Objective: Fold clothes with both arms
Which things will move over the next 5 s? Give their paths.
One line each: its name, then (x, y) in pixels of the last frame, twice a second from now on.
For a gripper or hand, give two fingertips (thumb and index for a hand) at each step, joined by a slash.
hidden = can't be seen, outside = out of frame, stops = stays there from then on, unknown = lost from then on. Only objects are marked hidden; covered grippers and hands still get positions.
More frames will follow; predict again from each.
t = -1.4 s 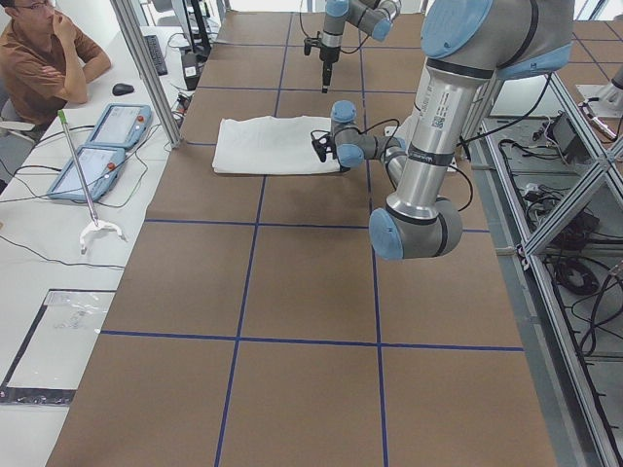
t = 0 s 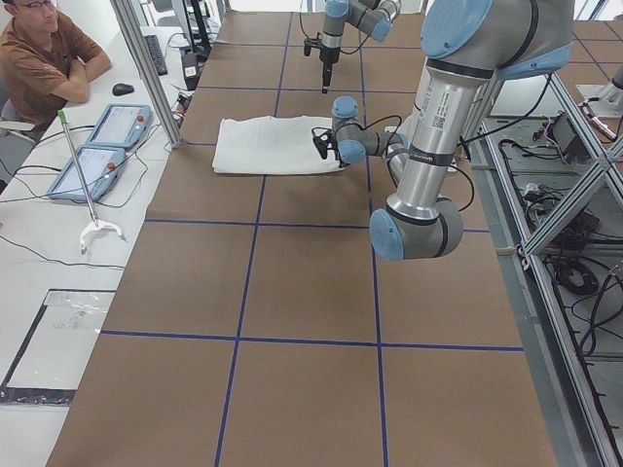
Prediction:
robot's right gripper: (325, 94)/(325, 83) (325, 94)/(326, 83) (333, 102)/(337, 91) (340, 115)/(349, 105) (337, 129)/(347, 117) (341, 133)/(351, 121) stops

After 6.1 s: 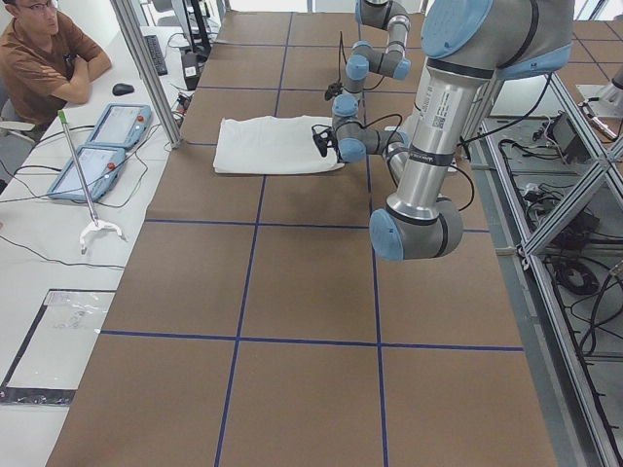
white cloth: (279, 146) (281, 145) (283, 144) (301, 141) (318, 139) (322, 138) (316, 139) (311, 140) (306, 141) stops
robot's left gripper: (340, 161)/(340, 161) (340, 161)/(340, 161) (340, 160)/(340, 159) (349, 151)/(349, 151) (379, 137)/(379, 137) (381, 130)/(381, 130) (351, 126)/(351, 125) (323, 127)/(322, 126) (300, 140)/(300, 139) (294, 148)/(293, 147) (291, 146)/(291, 146)
robot's right gripper: (341, 134)/(347, 126) (343, 131)/(344, 130) (343, 128)/(344, 127) (351, 122)/(352, 121) (376, 106)/(377, 105) (378, 100)/(378, 99) (351, 95)/(352, 94) (319, 98)/(320, 98) (304, 108)/(305, 107) (298, 113)/(299, 112) (294, 113)/(295, 112)

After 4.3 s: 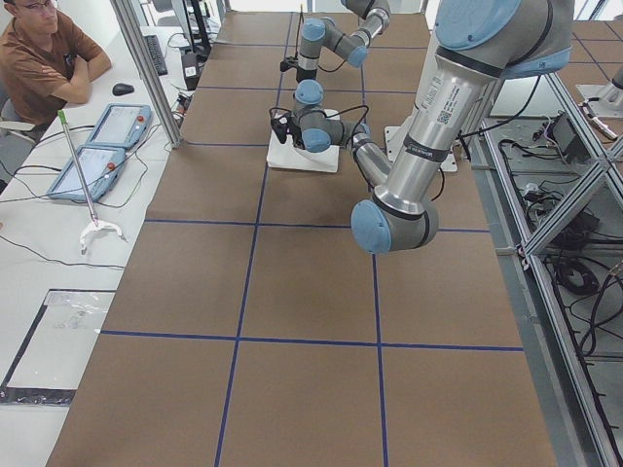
robot's left gripper: (295, 147)/(295, 147) (293, 147)/(293, 147) (288, 143)/(288, 143) (286, 144)/(286, 143) (286, 153)/(278, 139) (272, 159)/(264, 139) (239, 184)/(239, 161) (212, 229)/(220, 204) (202, 282)/(220, 255) (212, 296)/(226, 267) (229, 317)/(240, 286)
robot's right gripper: (300, 112)/(301, 112) (296, 113)/(297, 113) (291, 111)/(292, 110) (288, 113)/(289, 112) (279, 108)/(290, 102) (271, 98)/(281, 90) (258, 65)/(264, 55) (267, 31)/(269, 22) (286, 9)/(285, 1) (295, 2)/outside (298, 2)/outside

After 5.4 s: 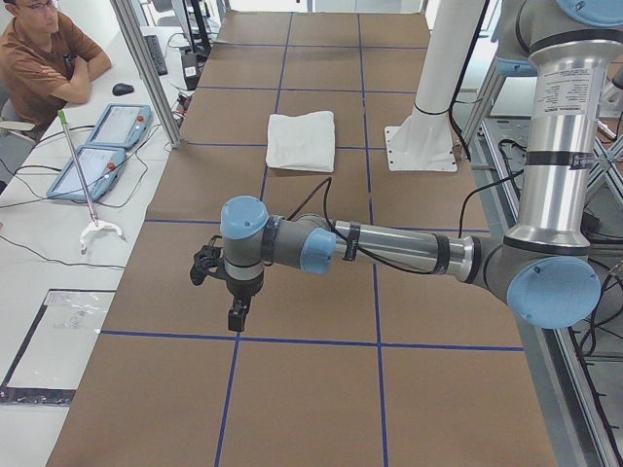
hand on the left: (75, 60)/(79, 55) (75, 60)/(79, 55) (75, 60)/(79, 55) (75, 58)/(79, 52) (77, 52)/(82, 48) (107, 67)/(116, 74) (115, 76)/(125, 82) (121, 82)/(130, 87) stops
hand on the right: outside outside outside outside (44, 68)/(33, 69) (89, 69)/(97, 72) (103, 68)/(112, 71) (113, 67)/(121, 71) stops
robot's left gripper: (242, 331)/(253, 299) (256, 342)/(267, 308) (256, 341)/(268, 307) (255, 340)/(267, 306) (256, 341)/(267, 307) (258, 340)/(265, 306) stops

